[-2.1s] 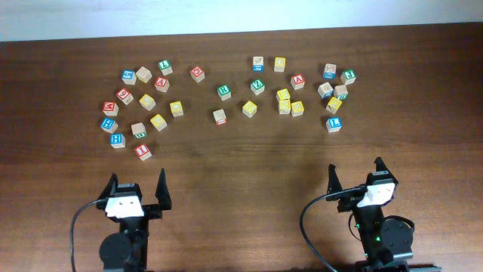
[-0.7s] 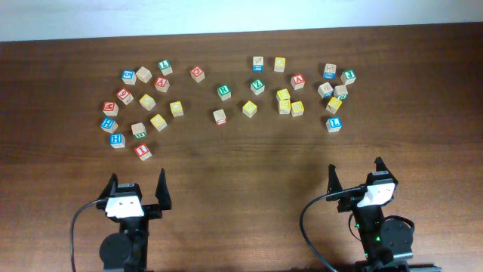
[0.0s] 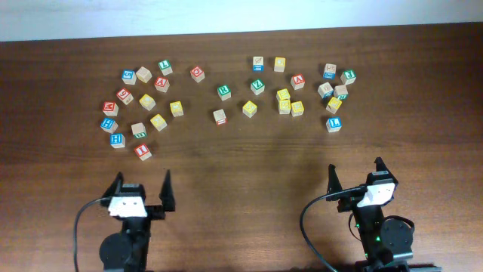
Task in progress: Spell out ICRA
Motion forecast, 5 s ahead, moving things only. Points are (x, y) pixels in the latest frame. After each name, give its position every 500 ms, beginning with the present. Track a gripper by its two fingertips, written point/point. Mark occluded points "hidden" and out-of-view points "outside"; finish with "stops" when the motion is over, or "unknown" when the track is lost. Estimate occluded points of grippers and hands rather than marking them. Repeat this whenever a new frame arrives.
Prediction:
robot's left gripper: (121, 174)/(162, 171) (142, 158)/(189, 186) (170, 116)/(204, 159) (136, 104)/(179, 105) (156, 115)/(192, 108) (126, 142)/(162, 122) (102, 152)/(134, 126) (110, 172)/(141, 148) (113, 171)/(143, 146) (120, 167)/(152, 144) (124, 175)/(155, 152)

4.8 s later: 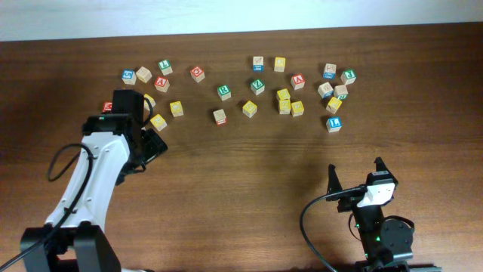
red letter I block: hidden hidden hidden (147, 150) (157, 144) hidden hidden (231, 152) hidden hidden hidden
robot's left gripper: (122, 176)/(154, 153) (127, 165)/(156, 142) (136, 160)/(157, 145) (137, 156)/(149, 149) (144, 155)/(151, 151) (209, 149)/(218, 147) (223, 149)/(233, 148) (220, 147)/(232, 145) (224, 154)/(241, 151) (224, 152)/(233, 150) (217, 155)/(225, 155)

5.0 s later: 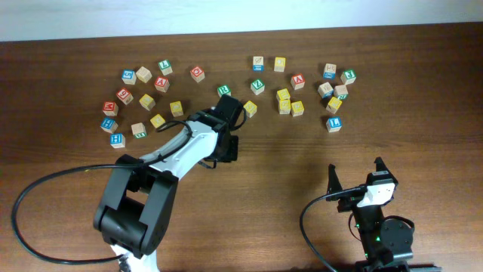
robot's left gripper: (217, 155)/(225, 155) (215, 157)/(224, 157) (212, 159)/(224, 159) (207, 122)/(222, 121) (105, 124)/(139, 104) (130, 110)/(161, 93) (135, 106)/(163, 89) (133, 85)/(156, 68) (142, 109)/(156, 90) (137, 111)/(150, 96) (141, 106)/(148, 99)

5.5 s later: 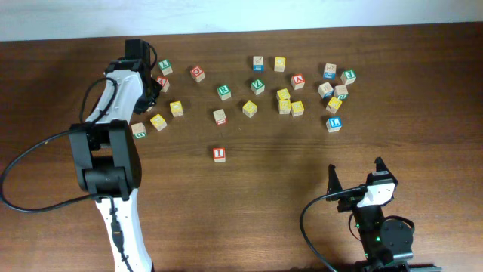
yellow letter C block: (147, 102) (162, 80) (234, 113) (243, 140) (242, 151) (237, 152) stops
robot's left gripper: (142, 105)/(147, 100) (155, 78)/(161, 72) (230, 110)/(237, 108) (232, 140)/(240, 140) (235, 151)/(243, 150) (232, 151)/(240, 150) (230, 144)/(246, 142) (146, 114)/(182, 102) (115, 127)/(147, 104) (125, 139)/(156, 122) (85, 158)/(115, 132)
robot's right gripper: (331, 166)/(370, 161) (331, 166)/(370, 161) (331, 166)/(370, 161) (331, 166)/(370, 161) (331, 166)/(370, 161) (331, 166)/(370, 161) (331, 166)/(370, 161) (331, 166)/(370, 161) (331, 166)/(370, 161) (331, 166)/(370, 161) (319, 175)/(353, 152)

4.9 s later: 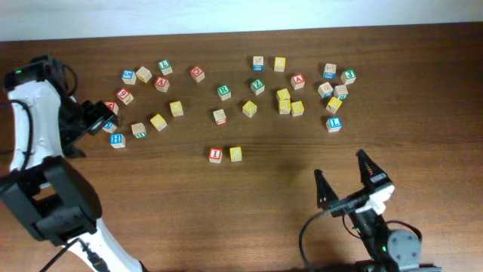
green letter R block: (224, 92) (224, 92) (224, 92) (224, 92) hidden hidden hidden (268, 141) (261, 150) (259, 157) (257, 159)
robot's left gripper: (89, 154)/(119, 129) (74, 161)/(103, 133) stops
robot's right gripper: (318, 170)/(353, 154) (333, 135)/(378, 95) (216, 77)/(241, 58) (206, 70)/(237, 55) (211, 92)/(233, 82) (216, 95)/(229, 89) (218, 94)/(225, 91) (248, 112)/(253, 110) (257, 149)/(261, 148) (250, 152)/(261, 151) (253, 116)/(271, 115)

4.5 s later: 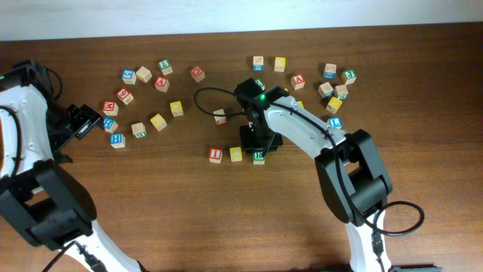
red letter A block: (297, 81) hidden hidden hidden hidden hidden hidden (314, 88) (277, 146) stops
robot's right gripper: (250, 152)/(261, 151) (253, 116)/(271, 115) (283, 69)/(304, 63) (290, 81)/(301, 78) (289, 84)/(302, 80) (290, 84)/(301, 80) (292, 84)/(299, 82) (307, 91)/(314, 91) (273, 148)/(280, 147) (267, 153)/(279, 153) (279, 114)/(298, 113)

